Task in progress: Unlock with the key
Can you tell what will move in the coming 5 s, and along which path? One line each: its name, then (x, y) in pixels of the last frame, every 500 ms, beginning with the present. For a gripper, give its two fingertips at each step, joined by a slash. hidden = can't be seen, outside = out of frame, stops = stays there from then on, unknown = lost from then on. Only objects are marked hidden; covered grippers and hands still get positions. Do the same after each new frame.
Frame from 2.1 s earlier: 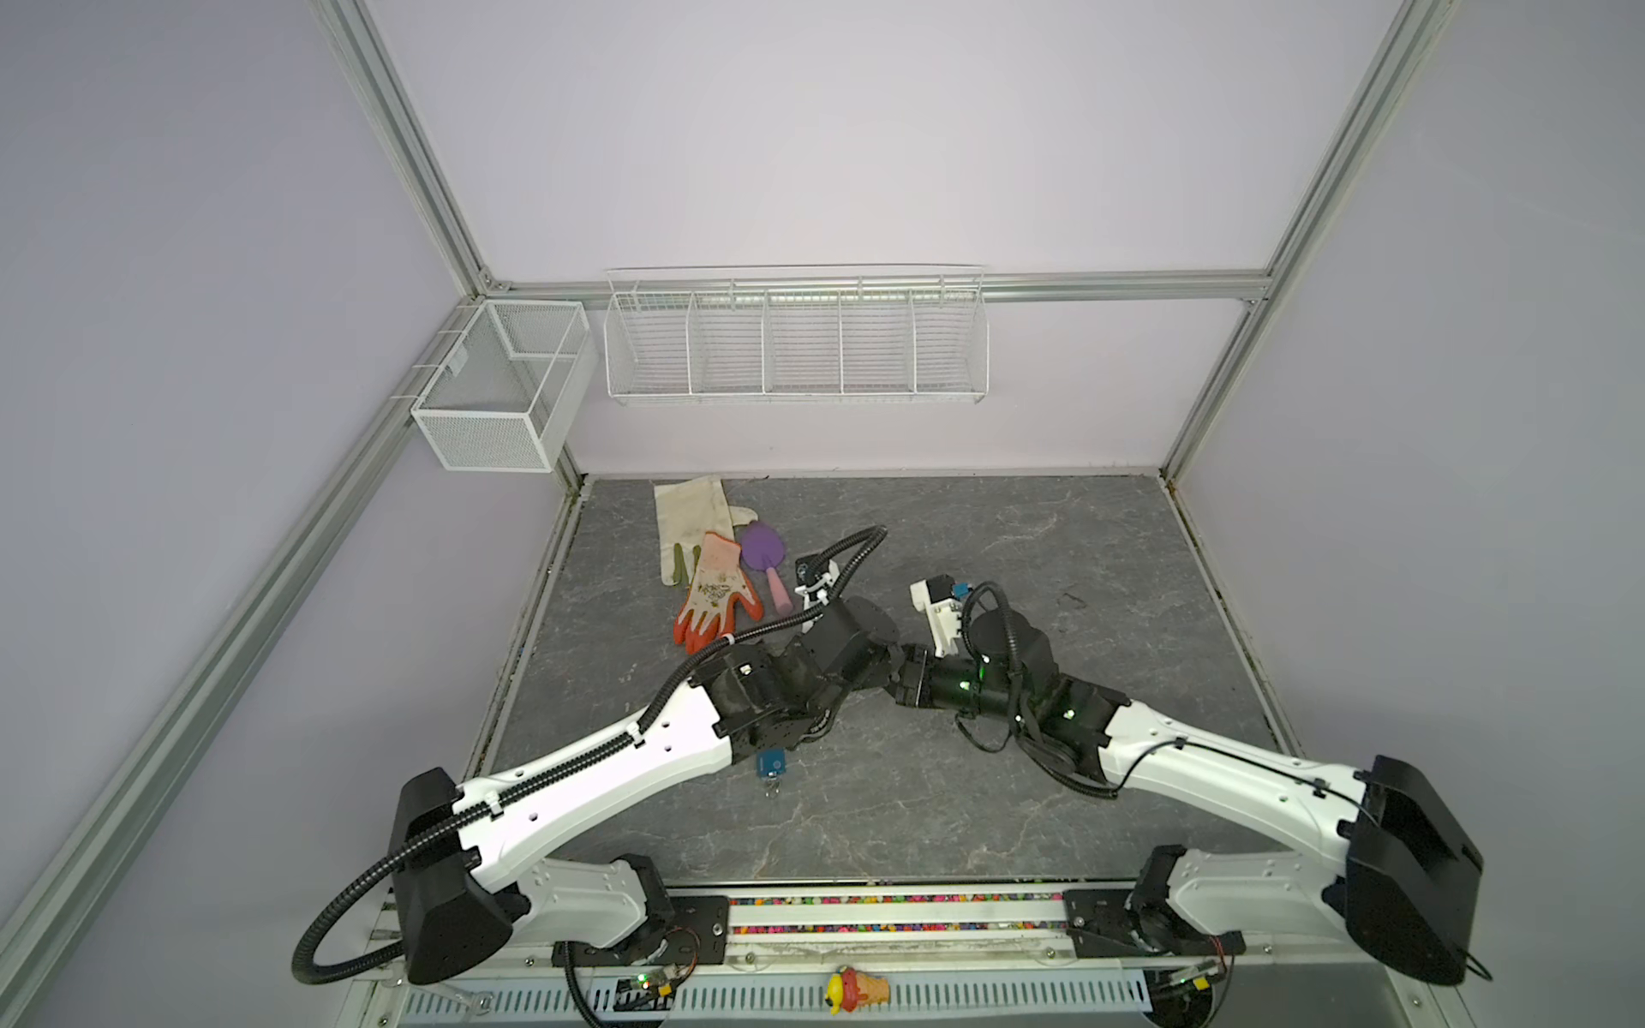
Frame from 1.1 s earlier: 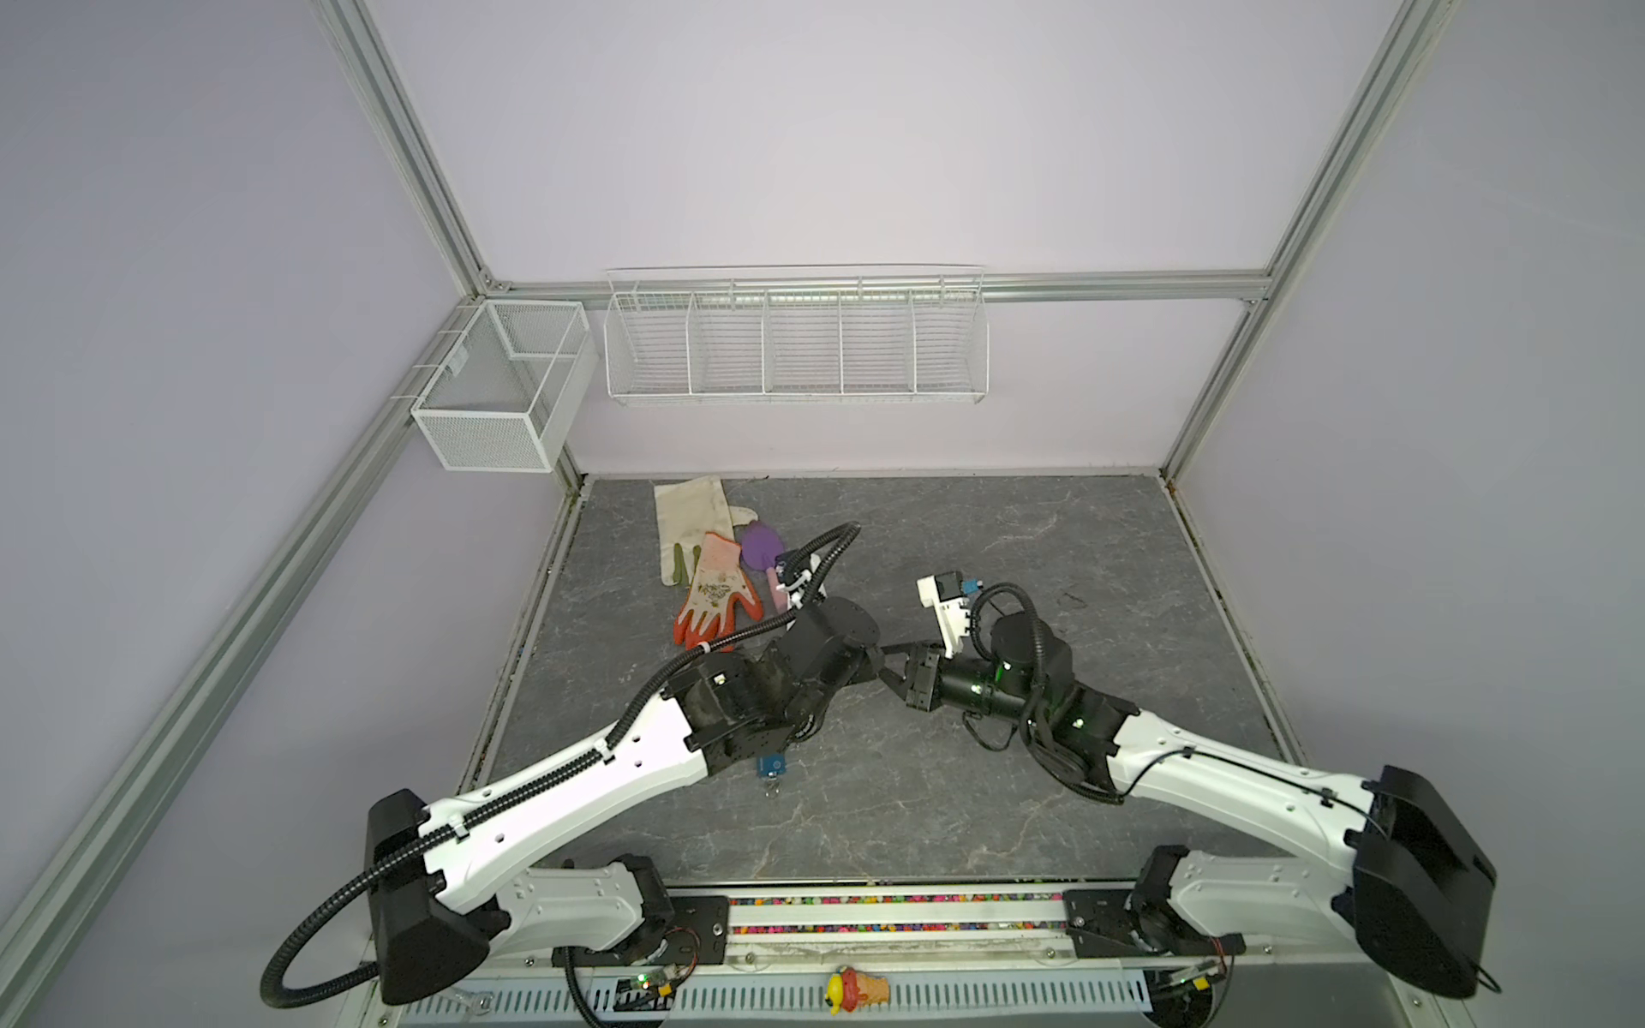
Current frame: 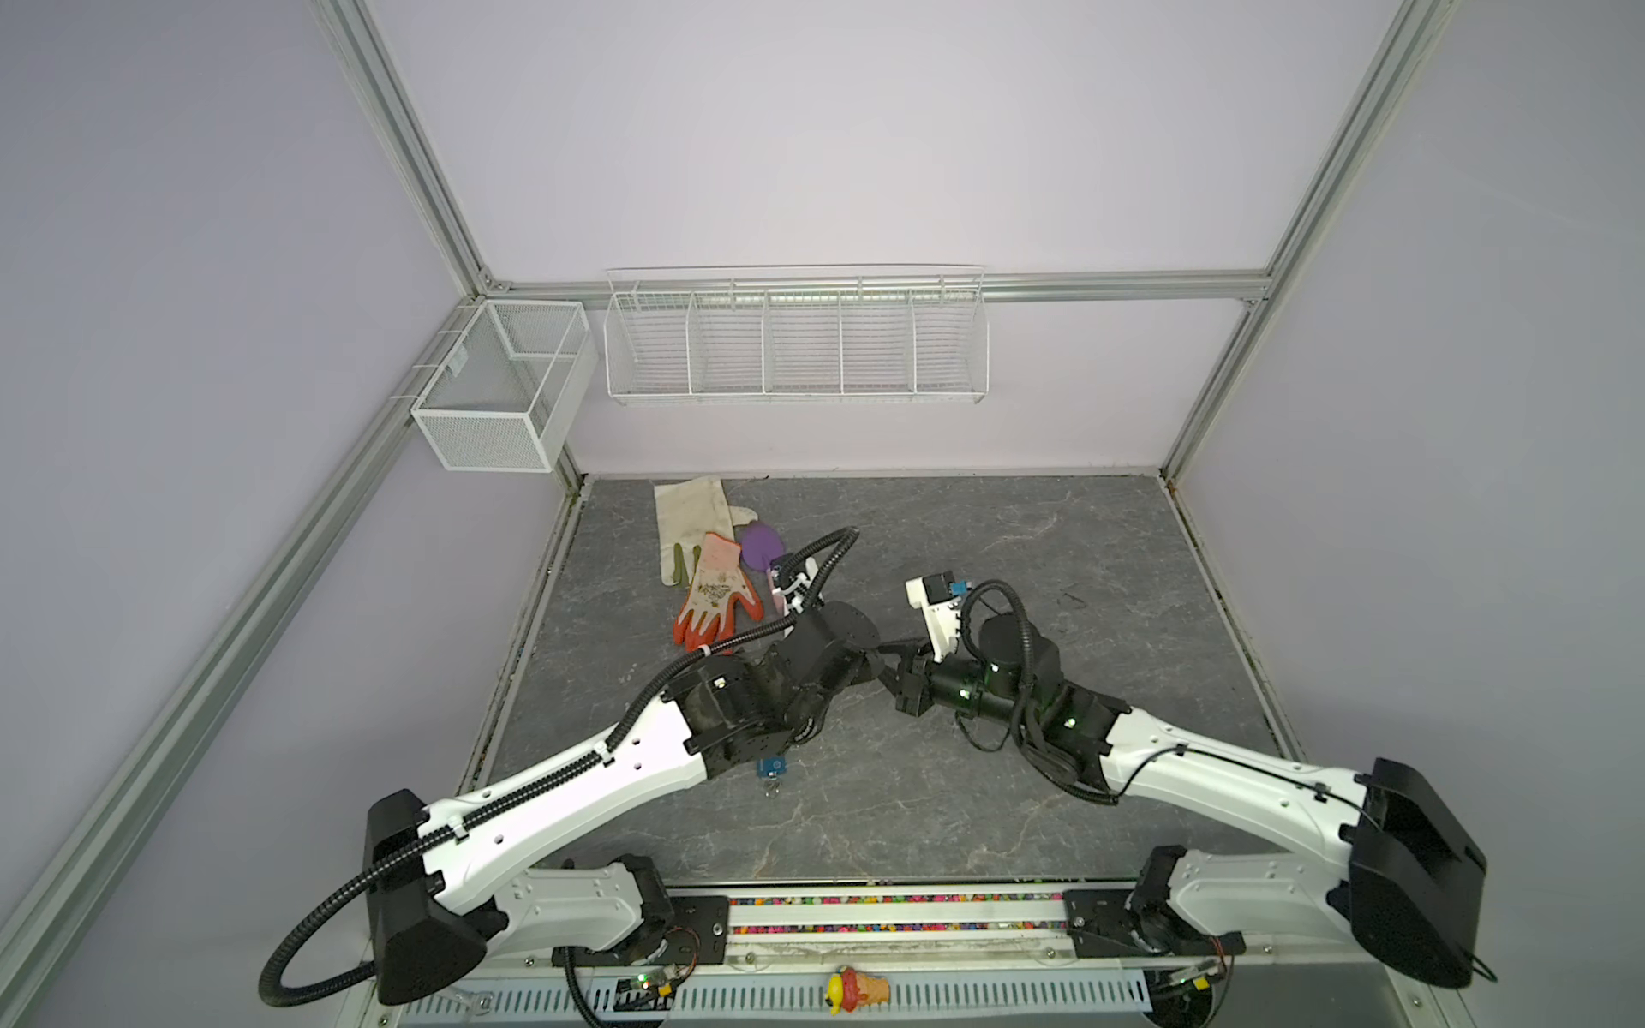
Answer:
right gripper: (871, 648)/(871, 663) (876, 648)/(876, 662) (882, 648)/(882, 660) (887, 658)/(884, 666) (888, 636)/(888, 643) (883, 631)/(883, 639) (878, 631)/(878, 638) (866, 634)/(866, 642) (864, 631)/(864, 638) (878, 634)/(875, 643) (907, 649)/(903, 659)

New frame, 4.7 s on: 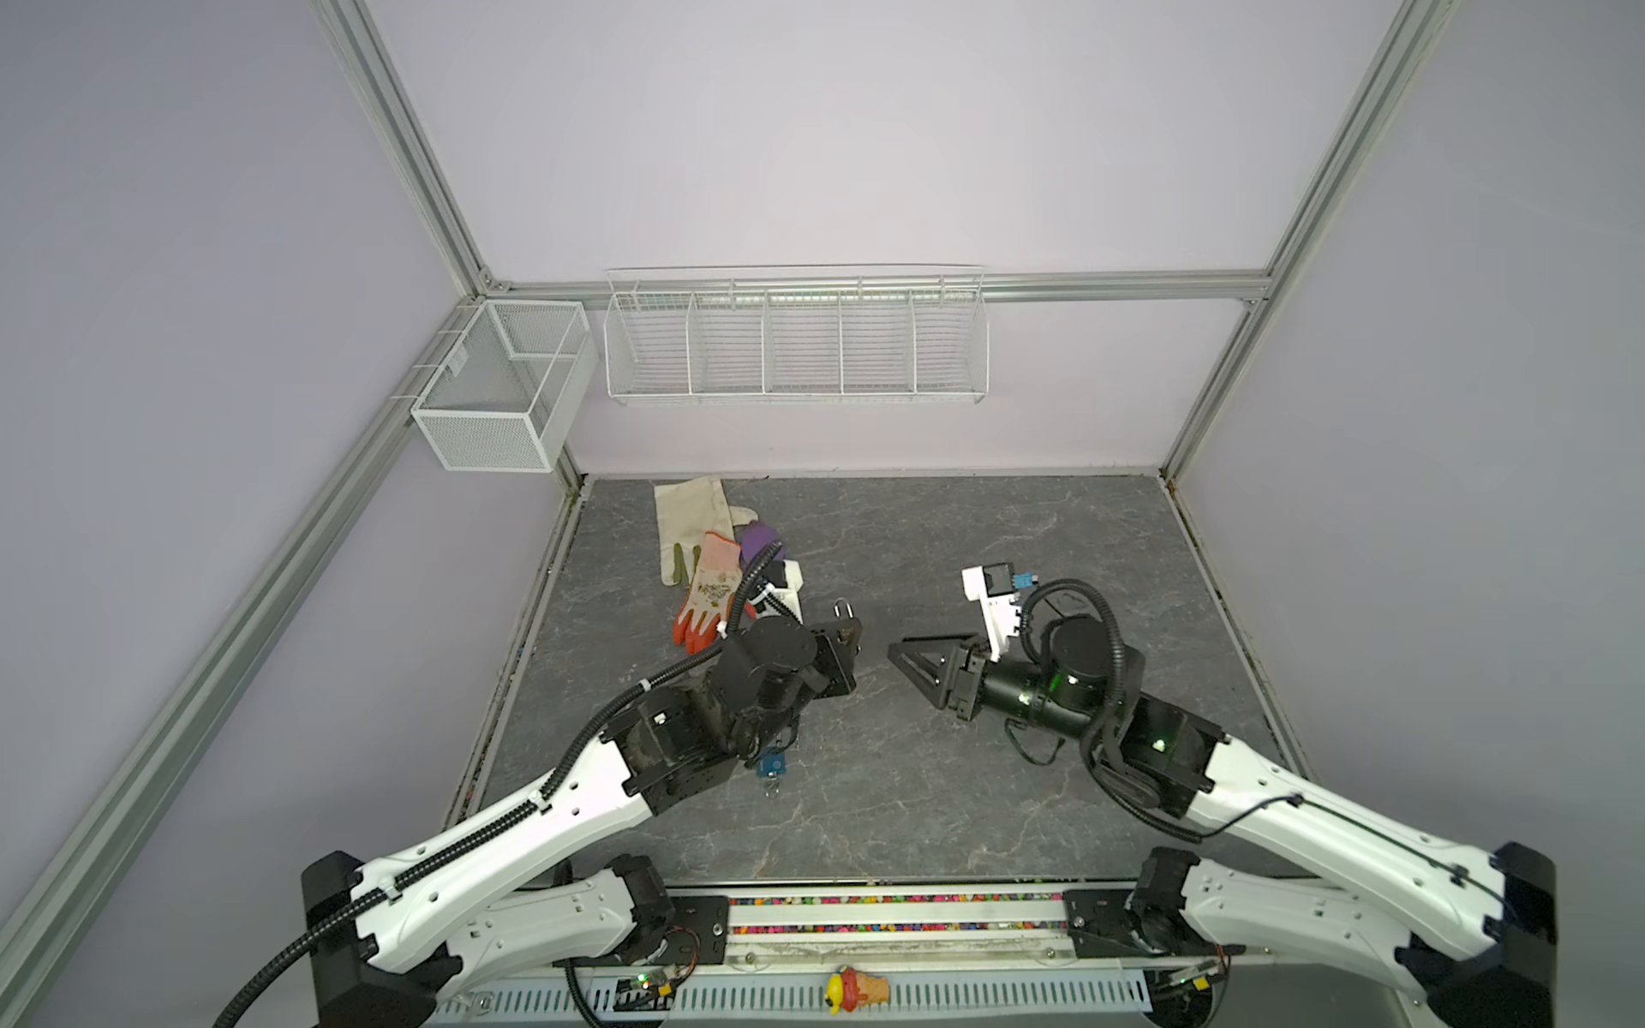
small brass padlock: (843, 622) (883, 668) (905, 684) (899, 682) (893, 681) (892, 681) (890, 680) hidden hidden hidden hidden
left gripper: (833, 625)/(856, 625) (873, 665)/(893, 674) (894, 681)/(912, 691) (890, 679)/(908, 690) (885, 677)/(903, 689) (883, 676)/(902, 689) (878, 676)/(899, 687) (909, 704)/(927, 717) (954, 732)/(970, 748) (977, 733)/(992, 749) (971, 729)/(989, 745)
right gripper: (894, 642)/(889, 653) (915, 653)/(912, 663) (907, 653)/(905, 663) (903, 648)/(906, 668) (898, 644)/(907, 672) (902, 639)/(912, 670) (922, 645)/(935, 677) (956, 662)/(970, 694) (983, 674)/(996, 704) (991, 675)/(1004, 703) (997, 672)/(1010, 700)

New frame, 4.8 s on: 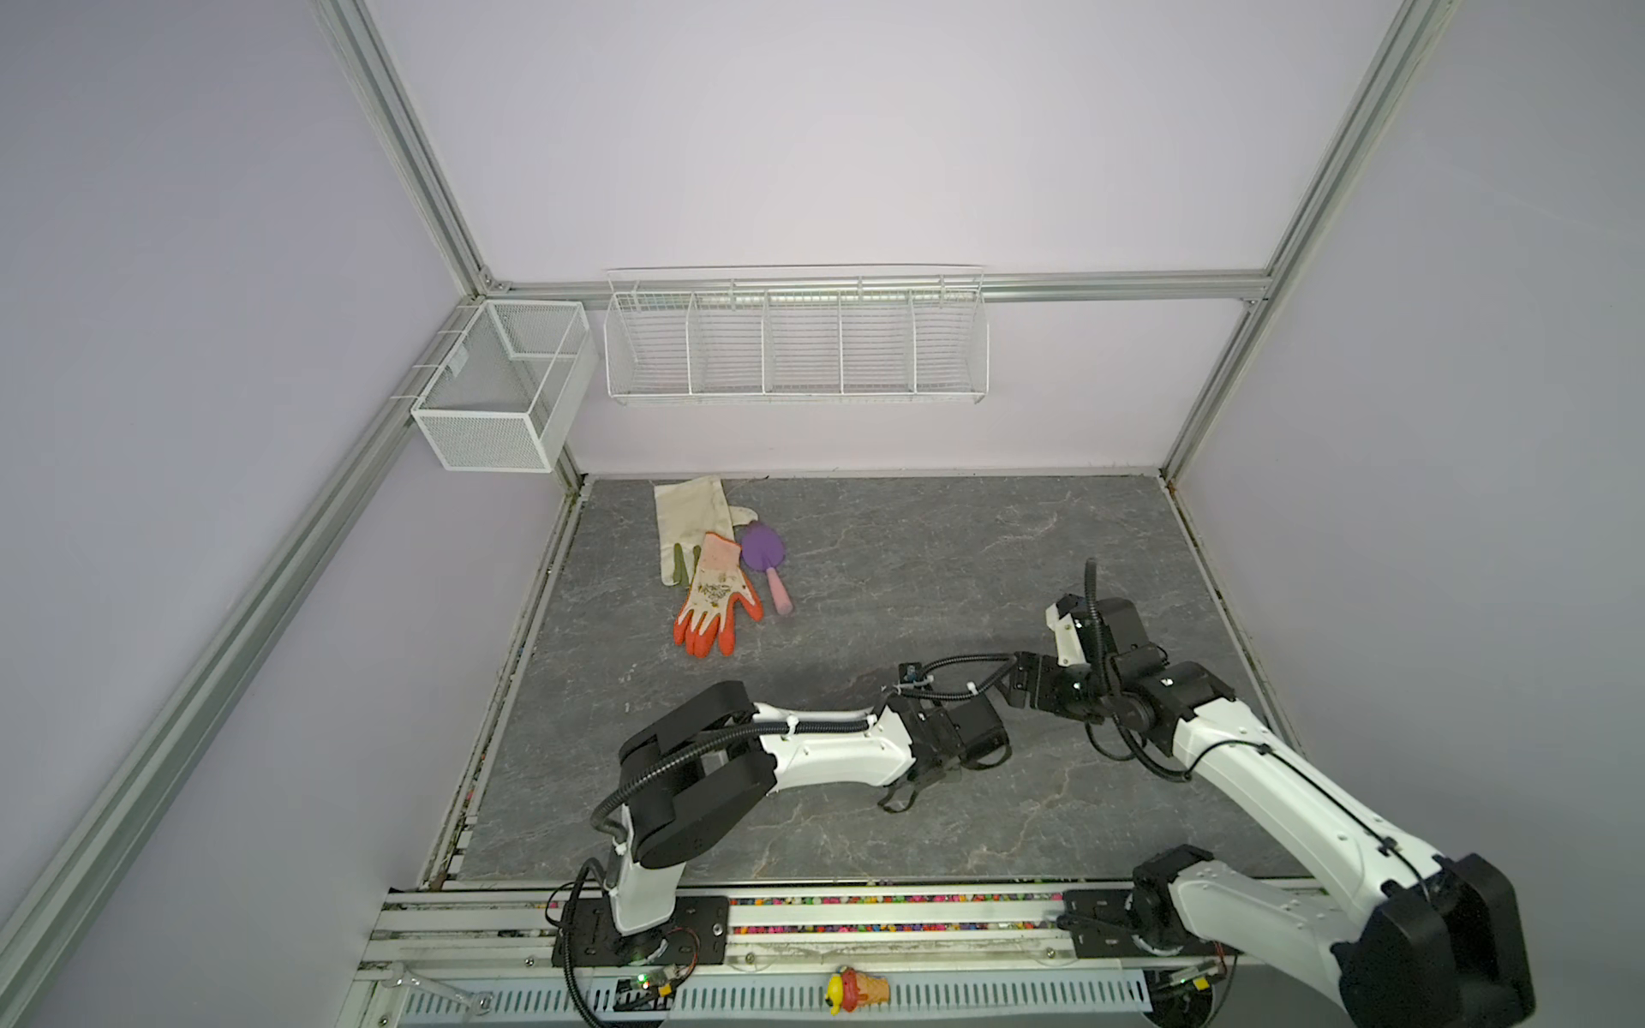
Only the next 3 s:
left gripper: (977, 735)/(992, 750) (962, 721)/(984, 738) (903, 685)/(929, 701) (681, 605)/(710, 611) (572, 667)/(615, 657) (589, 642)/(681, 611) (589, 640)/(681, 609)
right gripper: (995, 673)/(1008, 702) (1000, 669)/(1013, 697) (1020, 656)/(1029, 684) (1081, 618)/(1076, 646) stops

